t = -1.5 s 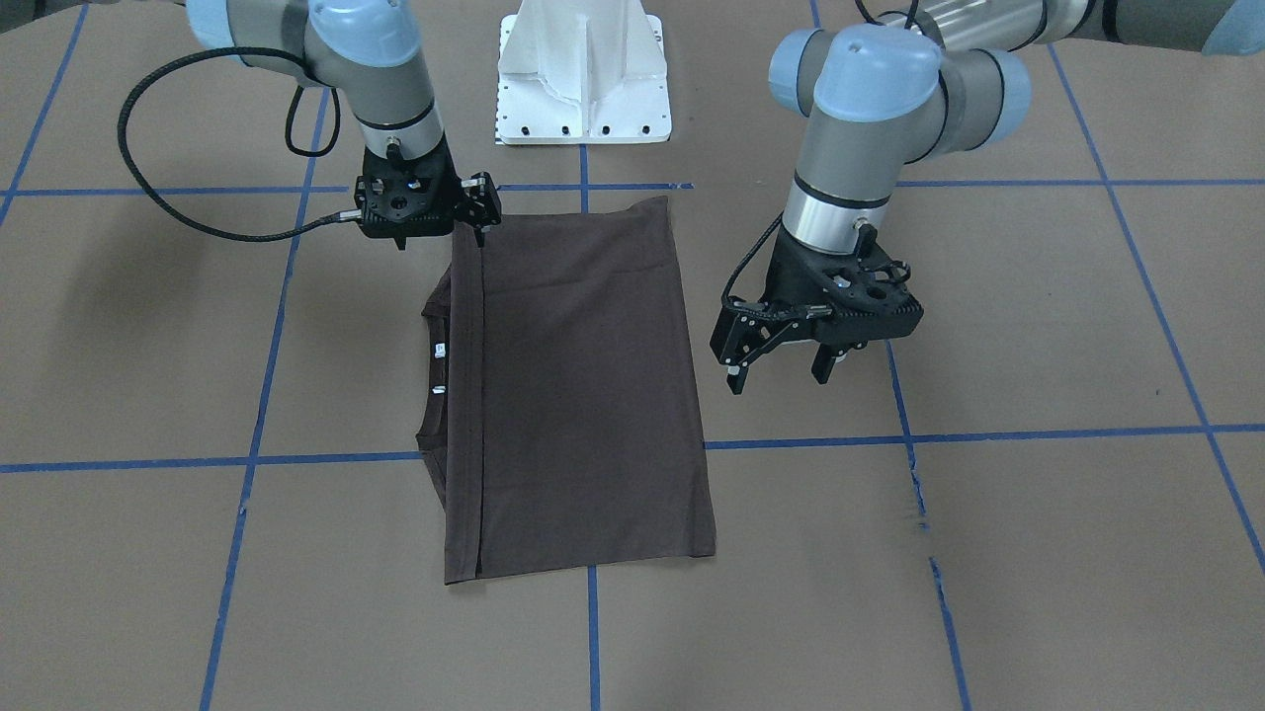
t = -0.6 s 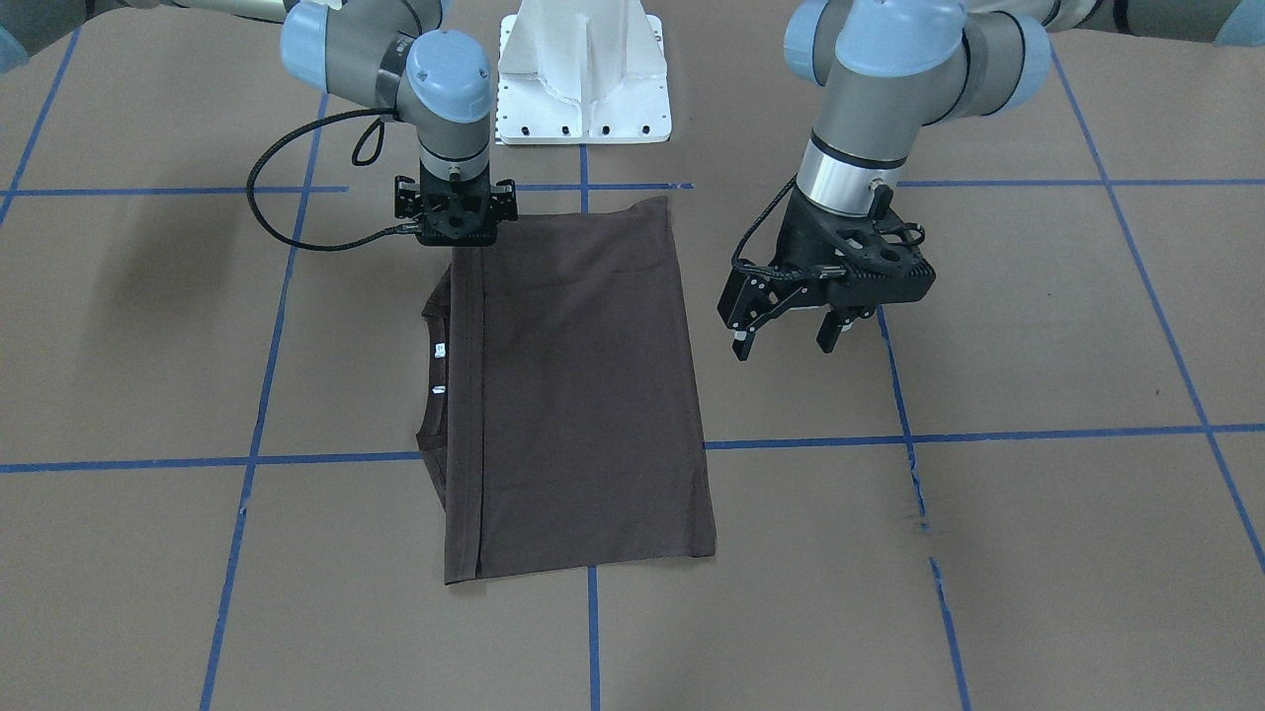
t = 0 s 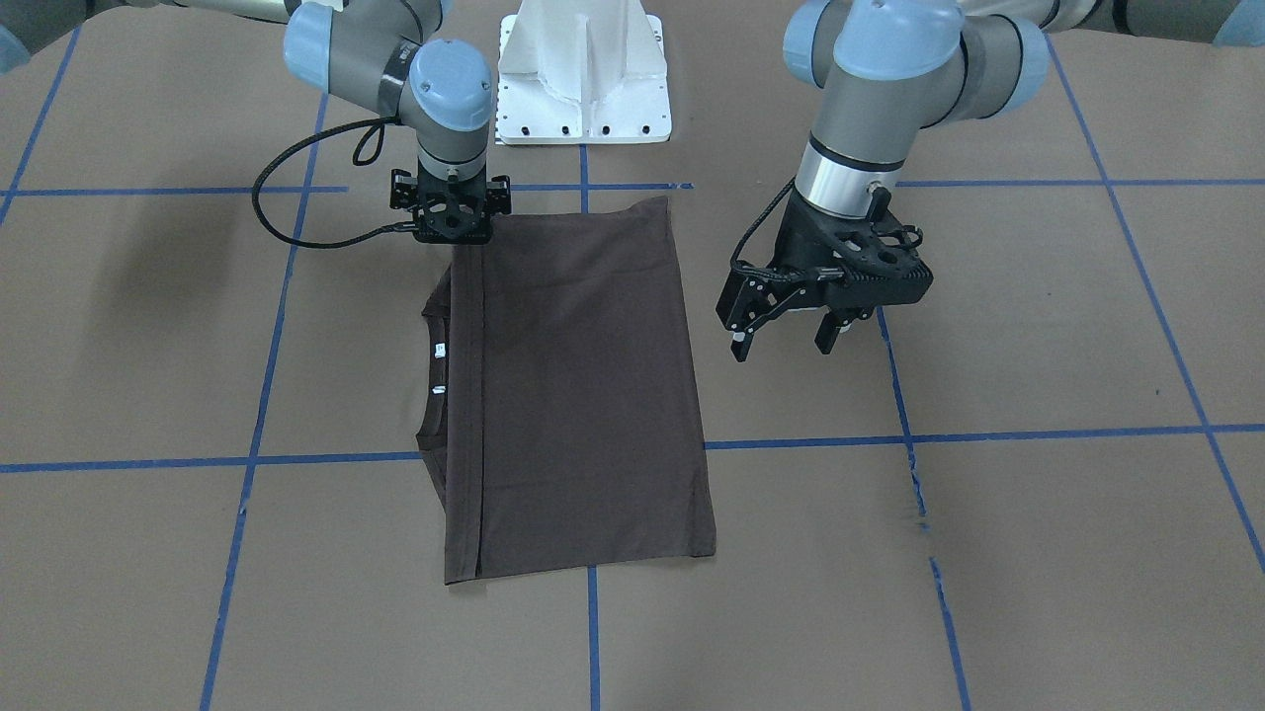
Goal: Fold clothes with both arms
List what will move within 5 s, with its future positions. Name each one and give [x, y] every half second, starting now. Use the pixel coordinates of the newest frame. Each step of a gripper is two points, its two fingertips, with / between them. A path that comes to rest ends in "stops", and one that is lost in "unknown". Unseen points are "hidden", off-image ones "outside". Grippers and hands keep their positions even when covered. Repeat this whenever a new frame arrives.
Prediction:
robot's left gripper: [818, 352]/[741, 358] [818, 351]/[740, 357] [817, 349]/[739, 355] [816, 349]/[739, 355] [816, 349]/[738, 355] [809, 343]/[733, 349] [742, 285]/[681, 300] [700, 240]/[651, 263] [678, 206]/[635, 228] [676, 202]/[640, 221] [667, 211]/[652, 219]
robot's right gripper: [483, 220]/[420, 218] [480, 219]/[417, 216] [471, 222]/[408, 219] [447, 231]/[383, 226] [419, 229]/[354, 223] [433, 246]/[365, 243] [470, 266]/[399, 276] [482, 249]/[411, 262] [487, 240]/[416, 254] stops

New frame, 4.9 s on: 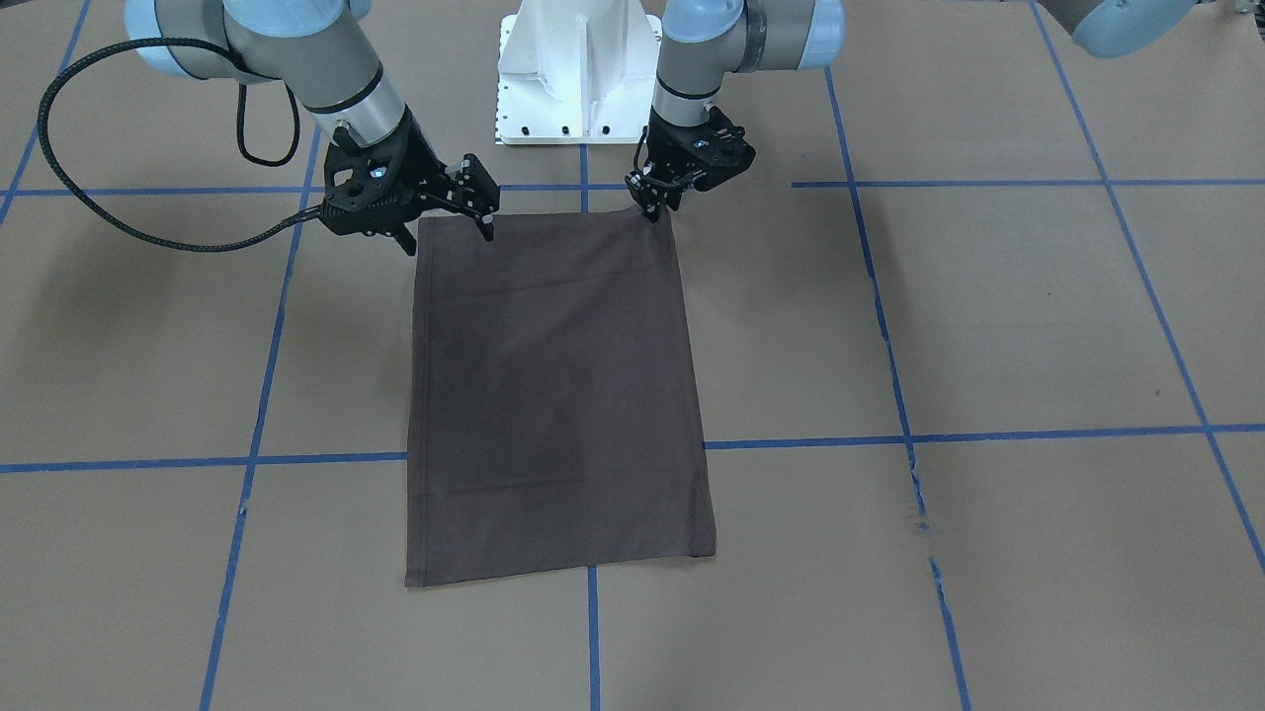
robot's right gripper: [488, 238]/[417, 252] [487, 238]/[417, 252] [485, 240]/[417, 244] [481, 241]/[422, 226] [481, 229]/[425, 209] [486, 228]/[431, 207] [492, 237]/[441, 215] [484, 243]/[434, 220] stops

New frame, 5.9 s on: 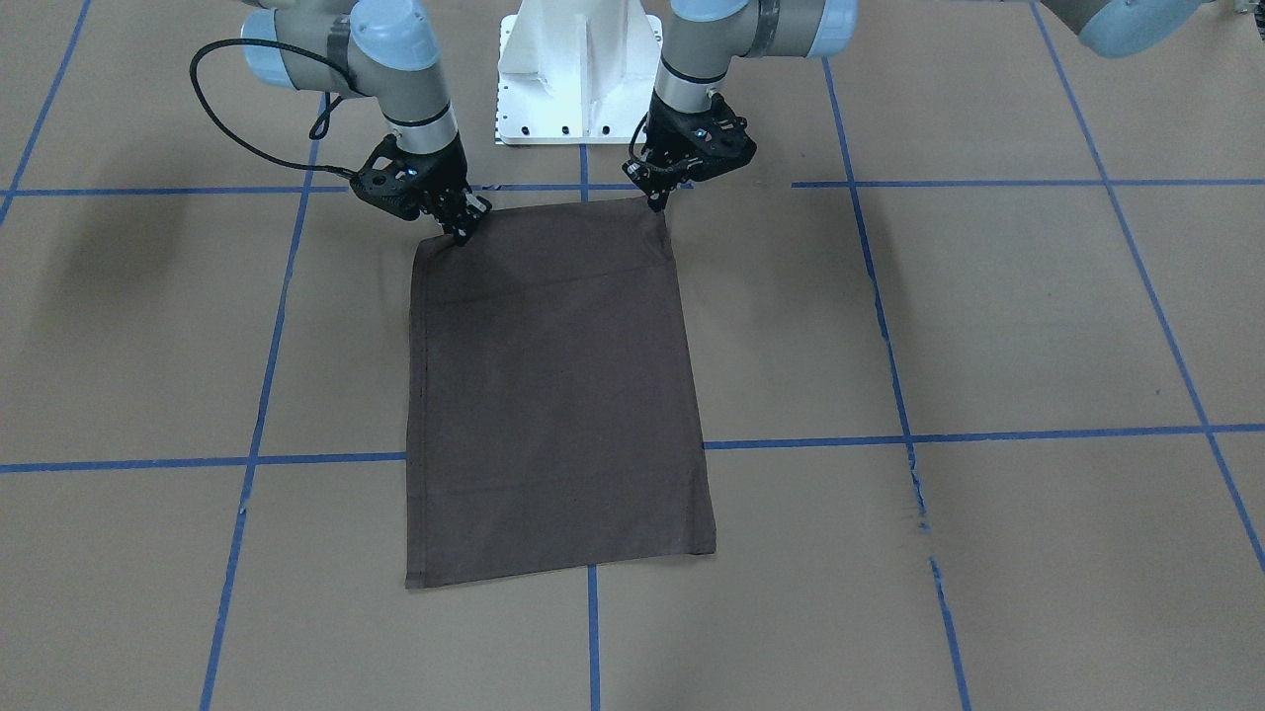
dark brown T-shirt: [555, 395] [567, 376] [578, 357] [588, 346] [598, 335] [604, 343] [607, 367] [609, 391] stops
robot's left gripper: [655, 209]/[655, 209] [655, 202]/[655, 202] [682, 152]/[682, 152] [671, 110]/[670, 110] [678, 134]/[677, 134] [699, 292]/[698, 292] [740, 452]/[731, 455] [776, 466]/[726, 481] [862, 459]/[797, 468] [831, 462]/[764, 468] [827, 461]/[759, 467]
robot's right gripper: [461, 242]/[460, 242] [473, 240]/[471, 239] [484, 208]/[482, 207] [502, 155]/[500, 154] [506, 200]/[504, 200] [521, 330]/[520, 329] [510, 460]/[494, 452] [511, 494]/[453, 465] [513, 468]/[442, 455] [518, 426]/[443, 430] [541, 389]/[475, 402]

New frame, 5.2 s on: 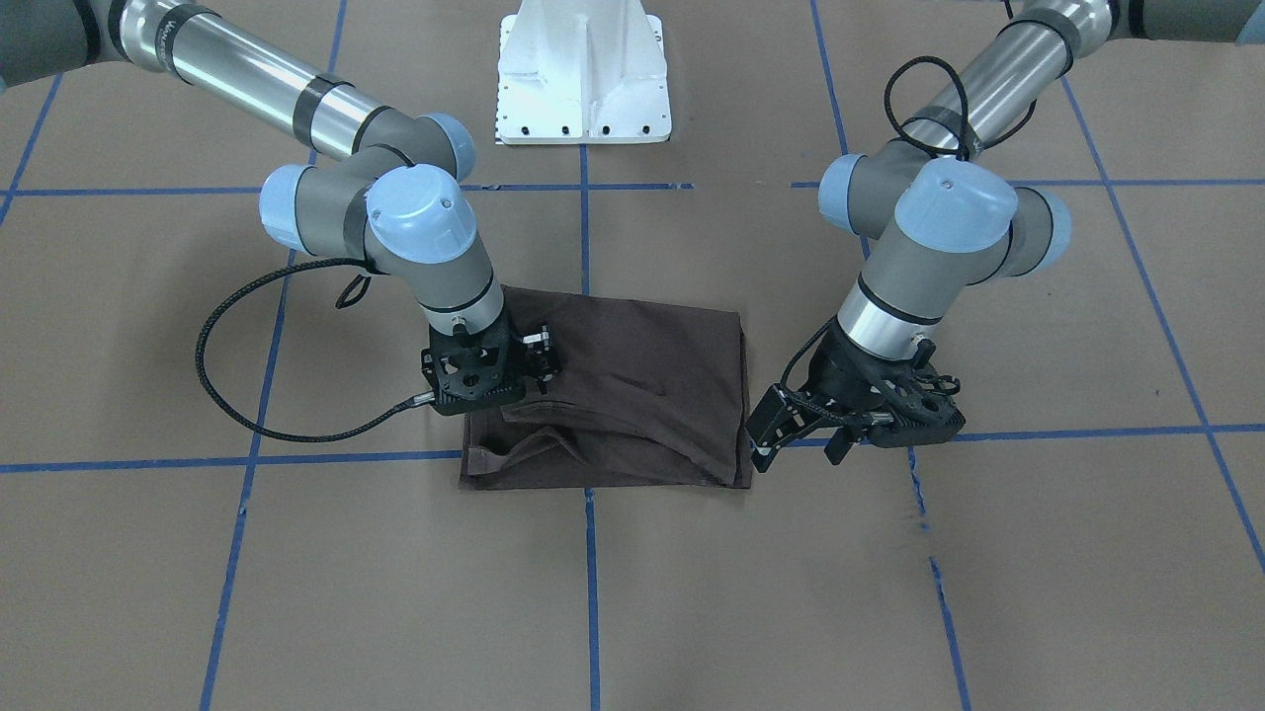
robot's right gripper: [543, 390]/[479, 402] [533, 393]/[499, 399] [515, 398]/[512, 399] [501, 417]/[501, 417] [475, 443]/[475, 443] [507, 417]/[498, 418] [544, 423]/[479, 421] [514, 468]/[454, 435] [499, 480]/[451, 435] [493, 476]/[464, 446] [467, 477]/[466, 475]

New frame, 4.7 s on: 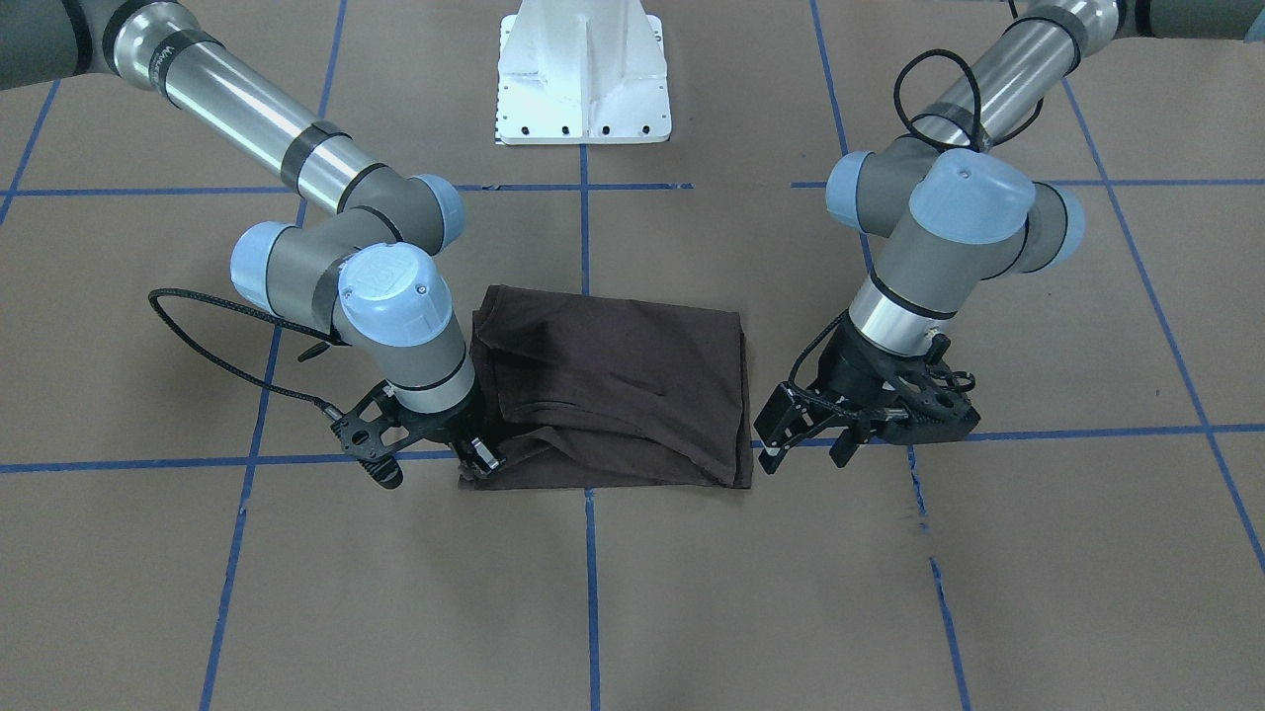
dark brown T-shirt: [609, 391] [582, 411] [574, 415] [569, 417] [569, 417] [569, 417] [569, 417] [569, 417] [561, 427] [542, 449] [528, 470]
robot's left gripper: [832, 463]/[767, 468] [831, 463]/[767, 468] [830, 463]/[766, 468] [830, 458]/[766, 462] [843, 460]/[779, 465] [847, 457]/[784, 462] stops
robot's right gripper: [483, 474]/[468, 460] [445, 491]/[444, 489] [417, 511]/[403, 491] [448, 502]/[396, 457] [511, 437]/[443, 419] [502, 432]/[432, 423] [492, 433]/[425, 426] [474, 436]/[447, 433] [463, 437]/[462, 437] [436, 465]/[435, 464] [425, 508]/[424, 508]

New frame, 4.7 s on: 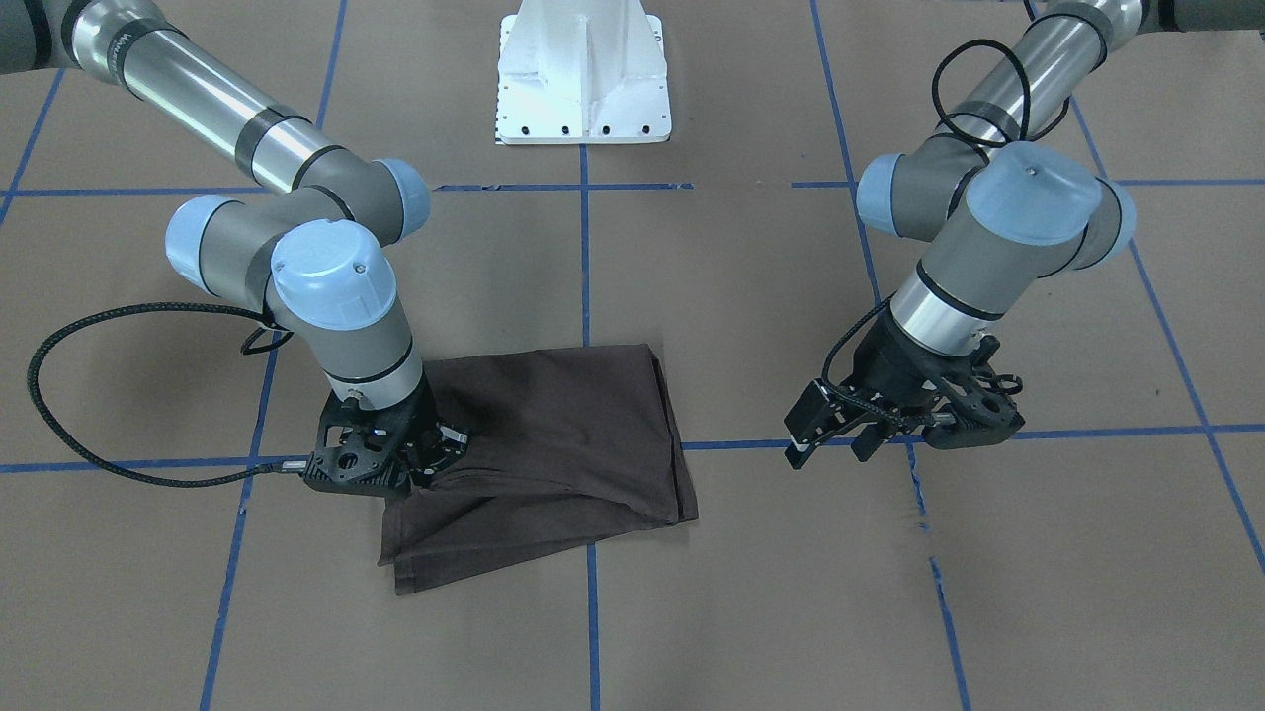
dark brown T-shirt: [534, 460] [523, 478] [513, 496] [508, 506] stops
robot's left gripper: [854, 457]/[793, 463] [852, 456]/[791, 461] [850, 453]/[787, 458] [925, 433]/[858, 432] outside/[1183, 390] outside outside outside outside outside outside
robot's right gripper: [425, 478]/[424, 478] [423, 550]/[422, 550] [394, 601]/[359, 598] [311, 569]/[219, 566] [47, 472]/outside outside outside outside outside outside outside

